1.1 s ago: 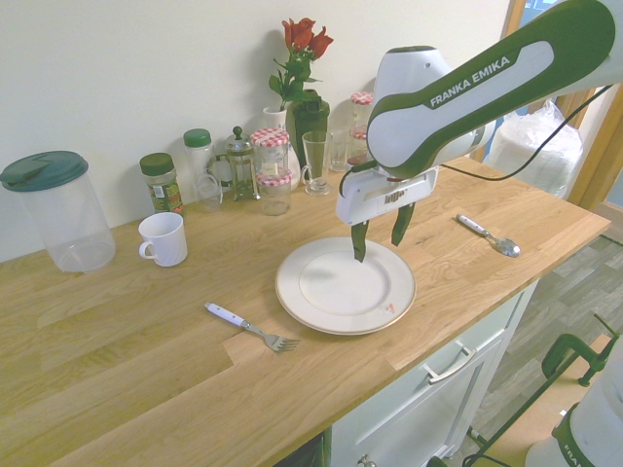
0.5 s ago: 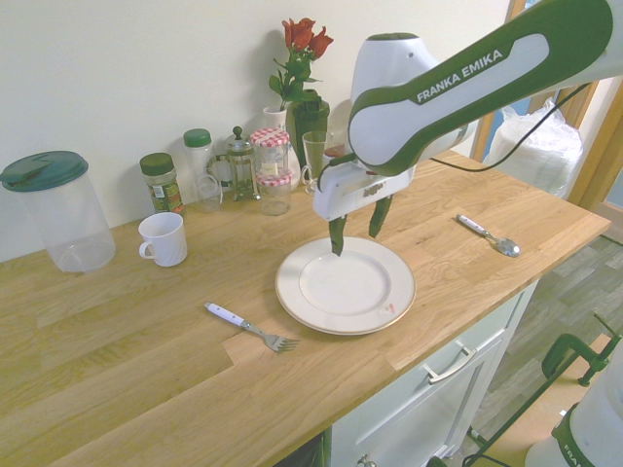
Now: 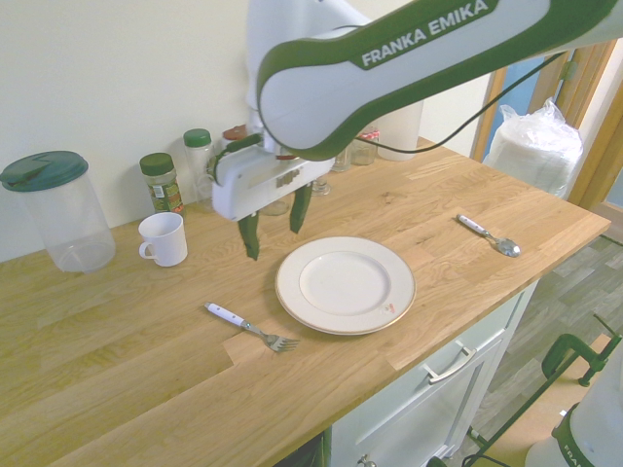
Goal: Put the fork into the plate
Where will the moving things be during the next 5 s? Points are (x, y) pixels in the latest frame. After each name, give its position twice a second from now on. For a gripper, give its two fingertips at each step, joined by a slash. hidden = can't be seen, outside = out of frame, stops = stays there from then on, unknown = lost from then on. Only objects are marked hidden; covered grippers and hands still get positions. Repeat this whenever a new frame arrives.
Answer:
white-handled fork: (252, 328) (252, 328) (252, 328) (252, 328) (252, 328) (253, 327) (253, 326) (250, 323) (252, 305) (272, 280) (310, 275)
robot gripper: (255, 260)/(295, 233) (240, 283)/(280, 255) (226, 306)/(265, 277) (215, 327)/(254, 296) (222, 333)/(255, 305) (229, 329)/(249, 312) (237, 325)/(243, 318) (233, 321)/(241, 315) (237, 299)/(244, 293) (259, 270)/(267, 265) (297, 264)/(306, 259)

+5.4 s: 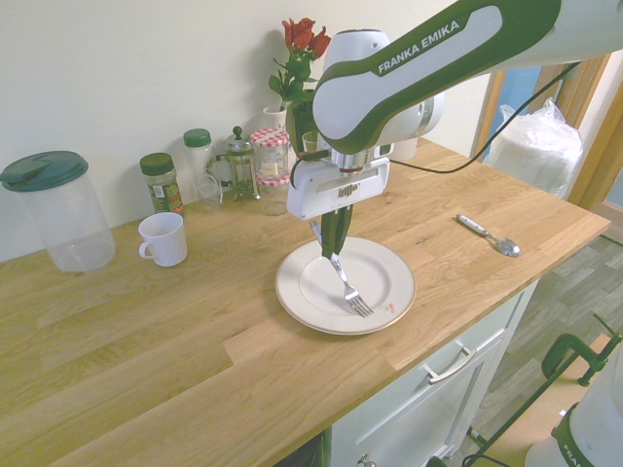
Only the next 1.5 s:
robot gripper: (328, 259)/(337, 254) (327, 265)/(336, 260) (326, 271)/(335, 266) (325, 276)/(334, 271)

